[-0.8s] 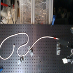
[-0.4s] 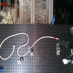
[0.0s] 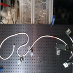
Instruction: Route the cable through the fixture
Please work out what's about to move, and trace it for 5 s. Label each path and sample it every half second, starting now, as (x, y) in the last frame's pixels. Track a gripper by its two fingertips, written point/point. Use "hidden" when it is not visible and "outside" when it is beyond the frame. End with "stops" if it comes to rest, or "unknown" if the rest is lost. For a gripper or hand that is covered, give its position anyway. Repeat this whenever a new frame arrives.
white cable with red band: (28, 44) (28, 44) (27, 44) (27, 44) (27, 44) (26, 43) stops
robot's right gripper: (69, 47)/(69, 47) (68, 48)/(67, 47) (63, 50)/(63, 49) (60, 51)/(60, 50) (58, 51)/(58, 51) (57, 51)/(57, 50) (56, 50)/(56, 50) (55, 50)/(55, 49) (53, 50)/(53, 49) (53, 51)/(53, 50) (53, 51)/(53, 50)

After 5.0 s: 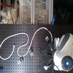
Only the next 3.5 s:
robot's right gripper: (53, 51)/(53, 50) (53, 50)/(53, 50) (53, 50)/(53, 49) (52, 50)/(53, 49) (53, 50)/(53, 49) (53, 50)/(53, 49) (52, 50)/(52, 49) (51, 50)/(51, 49)

